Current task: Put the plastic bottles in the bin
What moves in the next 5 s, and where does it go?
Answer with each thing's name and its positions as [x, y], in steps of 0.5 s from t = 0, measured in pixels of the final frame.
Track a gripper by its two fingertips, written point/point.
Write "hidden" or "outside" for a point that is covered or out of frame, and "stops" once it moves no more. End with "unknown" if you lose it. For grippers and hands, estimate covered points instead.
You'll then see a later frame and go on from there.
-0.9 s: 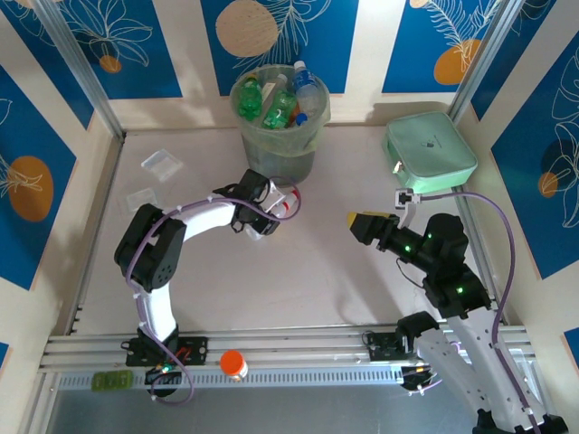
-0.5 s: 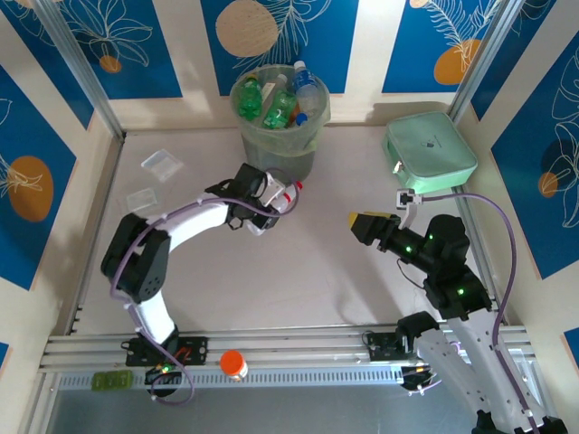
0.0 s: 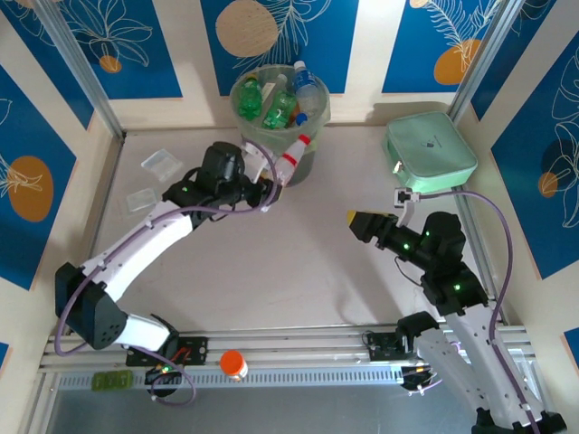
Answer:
clear bottle with red cap: [281, 175] [283, 89] [276, 88] [271, 90] [270, 97] stops
robot's left gripper: [270, 180]/[281, 187] [272, 102]/[284, 104] [261, 84]/[272, 84] [261, 98]/[278, 98] [256, 93]/[280, 94] [259, 81]/[274, 83] [264, 89]/[277, 92] [229, 89]/[265, 98] [188, 165]/[225, 170] [160, 214]/[194, 214] [165, 211]/[197, 212]
robot's right gripper: [349, 212]/[363, 213] [347, 210]/[360, 212] [349, 215]/[363, 216] [349, 216]/[363, 217] [349, 215]/[364, 216] [348, 213]/[362, 214] [350, 216]/[365, 217] [358, 201]/[383, 200] [380, 181]/[413, 185] [368, 196]/[402, 193] [387, 206]/[418, 213]

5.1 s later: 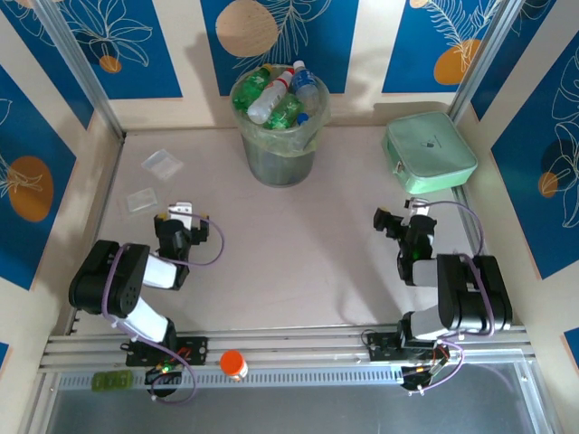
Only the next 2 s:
robot's left gripper: [167, 215]/[199, 216] [175, 205]/[206, 208] stops
robot's right gripper: [384, 209]/[414, 215] [365, 199]/[394, 197] stops

